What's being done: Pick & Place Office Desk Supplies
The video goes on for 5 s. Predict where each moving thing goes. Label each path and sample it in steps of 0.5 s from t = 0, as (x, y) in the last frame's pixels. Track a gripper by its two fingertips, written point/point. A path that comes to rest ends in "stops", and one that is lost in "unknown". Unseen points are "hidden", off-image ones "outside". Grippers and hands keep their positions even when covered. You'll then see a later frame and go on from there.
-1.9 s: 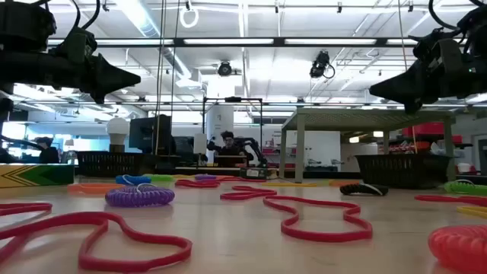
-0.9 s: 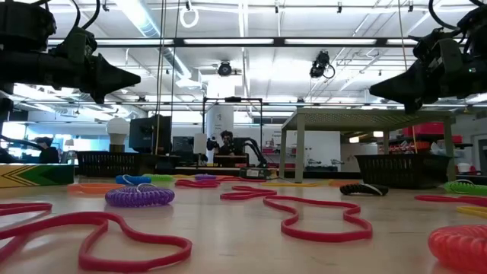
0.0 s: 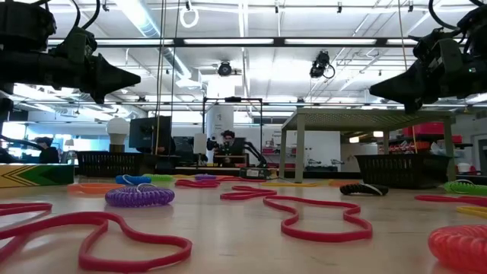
robot's right gripper: (371, 90)/(371, 92) (371, 88)/(370, 90) (374, 51)/(372, 55) (369, 21)/(369, 22) (351, 63)/(351, 63) (384, 127)/(388, 127) (376, 147)/(389, 146) (387, 168)/(396, 166) (402, 157)/(403, 156) (437, 155)/(427, 151) (409, 138)/(405, 137)

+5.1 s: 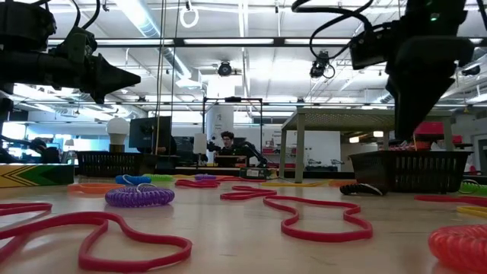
black plastic basket: (409, 172) (409, 172) (409, 172) (409, 162) (397, 132) (377, 87) (368, 59) (400, 91) (402, 100) (399, 101) (397, 101)
robot's right gripper: (405, 139)/(402, 138) (410, 139)/(409, 139) (429, 148)/(422, 148) (435, 169)/(432, 168) (419, 82)/(418, 82) (378, 15)/(377, 16) (386, 53)/(386, 53) (419, 84)/(418, 83) (421, 96)/(420, 96) (422, 96)/(420, 96) (417, 96)/(415, 95)

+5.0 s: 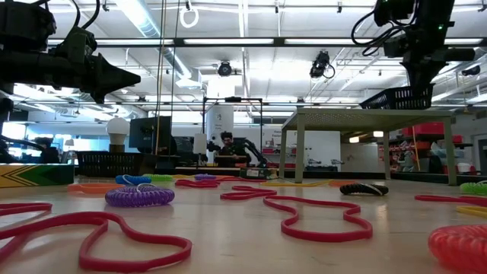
robot's right gripper: (417, 96)/(415, 95) (419, 96)/(417, 95) (419, 96)/(417, 95) (419, 96)/(416, 95) (418, 96)/(412, 94) (417, 89)/(413, 86) (399, 73)/(399, 73) (347, 52)/(347, 52) (337, 75)/(337, 75) (335, 76)/(335, 76) (328, 66)/(328, 67)

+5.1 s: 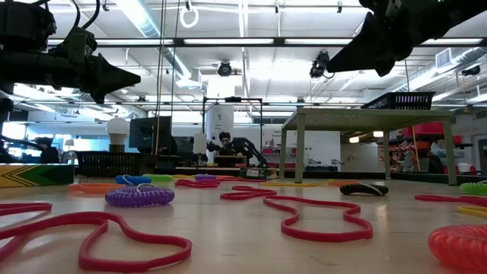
black plastic basket: (116, 165) (116, 165) (116, 165) (115, 165) (115, 165) (150, 144) (208, 110) (262, 134) (290, 163) (296, 169) (296, 169)
robot's left gripper: (139, 80)/(139, 80) (140, 74)/(140, 74) (140, 63)/(140, 63) (141, 119)/(144, 117) (138, 163)/(148, 164) (151, 152)/(152, 152) (199, 94)/(198, 94) (273, 135)/(274, 134) (287, 140)/(290, 135) (249, 92)/(248, 87) (186, 55)/(186, 54)
robot's right gripper: (328, 66)/(328, 67) (328, 68)/(328, 68) (303, 102)/(303, 102) (300, 100)/(300, 100) (299, 95)/(299, 96) (299, 95)/(299, 96) (324, 77)/(323, 77) (382, 35)/(381, 35) (383, 47)/(382, 48) (355, 64)/(355, 65) (314, 82)/(315, 83)

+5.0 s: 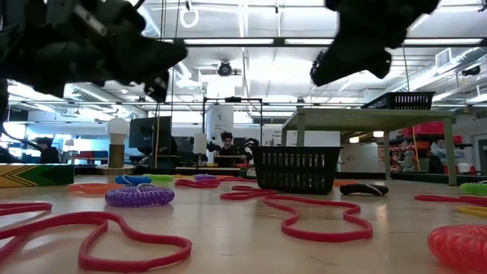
black plastic basket: (296, 169) (296, 169) (298, 160) (302, 131) (314, 40) (319, 44) (345, 79) (353, 91) (356, 93) (356, 96) (355, 102)
robot's left gripper: (186, 55)/(186, 54) (196, 70)/(196, 69) stops
robot's right gripper: (314, 82)/(315, 83) (288, 116)/(295, 121) (296, 159)/(300, 158) (303, 101)/(303, 101) (325, 8)/(325, 9) (326, 19)/(325, 19) (354, 69)/(353, 69) (364, 80)/(363, 80) (367, 82)/(366, 82) stops

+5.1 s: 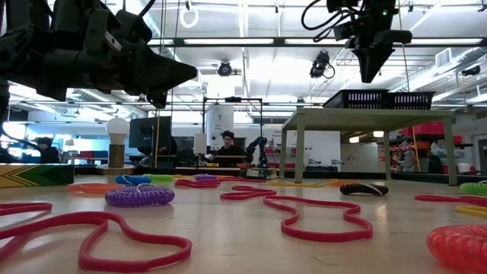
robot's left gripper: (196, 73)/(195, 72) (196, 73)/(195, 72) (196, 73)/(196, 72) (196, 73)/(196, 72) (196, 73)/(196, 72) (196, 73)/(196, 72) (202, 60)/(202, 59) (208, 49)/(207, 48) (194, 44)/(193, 43) (40, 91)/(29, 78) outside
robot's right gripper: (368, 83)/(365, 82) (364, 88)/(365, 88) (355, 102)/(355, 102) (362, 105)/(362, 105) (364, 105)/(364, 105) (354, 74)/(354, 74) (337, 66)/(338, 66) (316, 55)/(316, 55) (316, 64)/(317, 65) (319, 72)/(319, 72) (320, 74)/(320, 74)

